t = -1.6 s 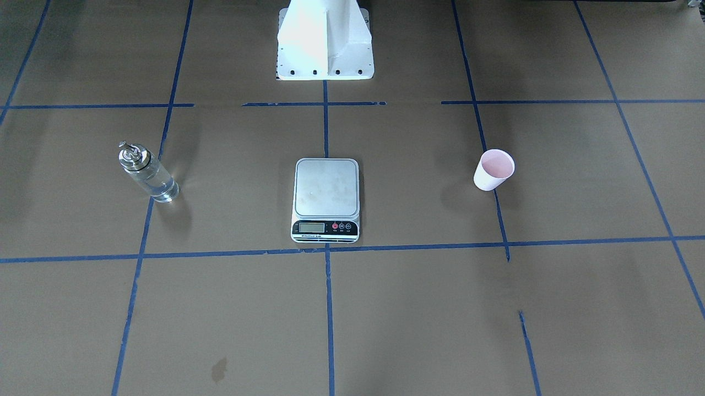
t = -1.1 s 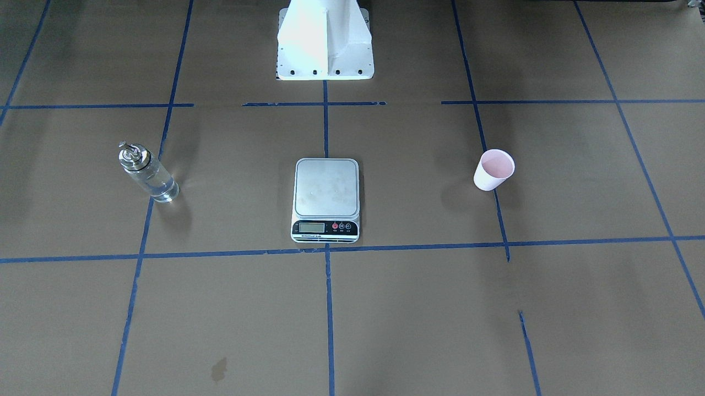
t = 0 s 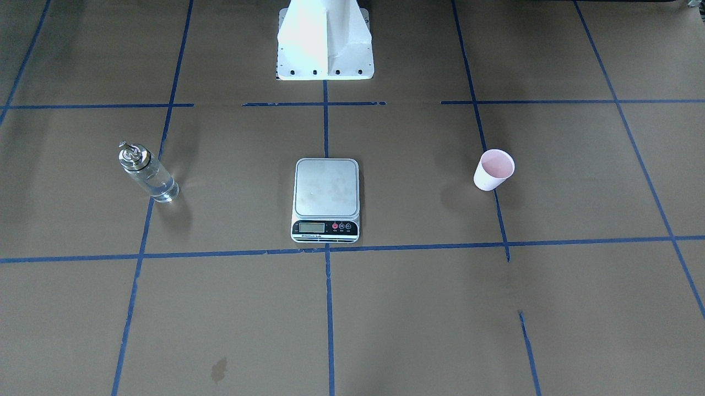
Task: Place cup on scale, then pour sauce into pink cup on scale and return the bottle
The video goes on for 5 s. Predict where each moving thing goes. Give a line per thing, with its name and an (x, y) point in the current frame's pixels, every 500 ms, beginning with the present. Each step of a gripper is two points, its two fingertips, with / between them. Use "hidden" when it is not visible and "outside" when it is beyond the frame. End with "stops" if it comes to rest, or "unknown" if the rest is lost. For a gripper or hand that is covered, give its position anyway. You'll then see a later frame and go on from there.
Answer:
pink cup: (493, 169) (493, 169) (493, 169) (493, 169) (493, 169) (490, 168) (487, 167) (439, 160) (397, 162) (364, 168) (331, 175)
right gripper: outside outside (615, 170)/(662, 188) (562, 168)/(597, 178) (510, 165)/(532, 168) (505, 164)/(519, 166) (504, 163)/(510, 164) (456, 156)/(460, 157) (413, 157)/(417, 158) (380, 164)/(384, 165) (346, 170)/(351, 171)

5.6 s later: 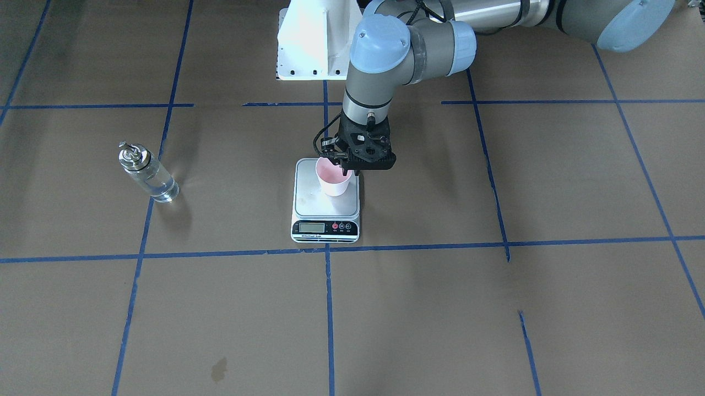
left gripper: outside outside outside outside outside (69, 116)/(116, 105) (103, 127)/(151, 121) (123, 139)/(171, 136) (128, 151)/(176, 149) (133, 162)/(181, 162) (133, 171)/(181, 171)
right gripper: (344, 174)/(356, 174) (369, 172)/(402, 177) (392, 171)/(443, 180) outside outside outside outside outside outside outside outside

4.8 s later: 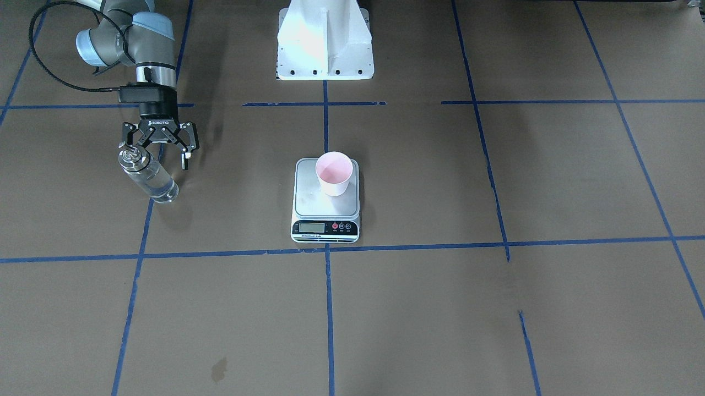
clear glass bottle with metal spout: (149, 174) (147, 175) (146, 176) (146, 176) (146, 176) (147, 176) (154, 176) (160, 171) (174, 164) (200, 162) (226, 159)
left gripper: (136, 168)/(184, 168) (131, 173)/(179, 173) (126, 177)/(173, 177) (124, 181)/(171, 181) (125, 183)/(172, 183) (128, 185)/(173, 185) (138, 189)/(176, 187) (146, 186)/(181, 185) (159, 179)/(194, 180) (181, 174)/(216, 178) (203, 169)/(238, 177)

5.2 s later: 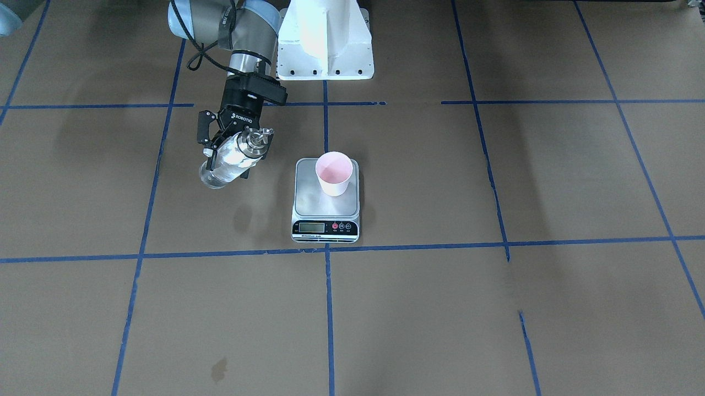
clear glass bottle with metal spout: (235, 158) (241, 160) (247, 161) (253, 163) stops
left gripper: (210, 167)/(245, 176) (218, 167)/(249, 178) (225, 166)/(253, 180) (232, 166)/(257, 182) (232, 167)/(253, 183) (231, 168)/(249, 184) (231, 168)/(247, 185) (235, 167)/(248, 185) stops

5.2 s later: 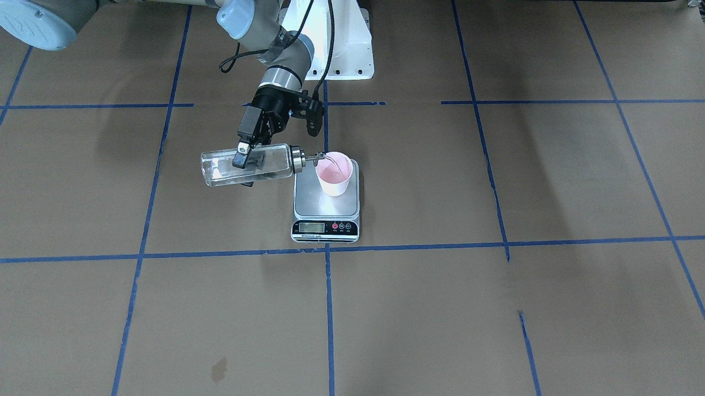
clear glass bottle with metal spout: (254, 164) (254, 163) (253, 162) (252, 157) (251, 141) (249, 126) (232, 122) (203, 129) (174, 135) (158, 147) (151, 154)
left gripper: (239, 166)/(249, 185) (237, 165)/(249, 185) (235, 164)/(249, 185) (233, 160)/(250, 180) (230, 148)/(256, 163) (228, 136)/(261, 146) (213, 136)/(248, 141) (187, 146)/(222, 145) (162, 155)/(197, 149) (147, 165)/(180, 160) (140, 172)/(173, 167)

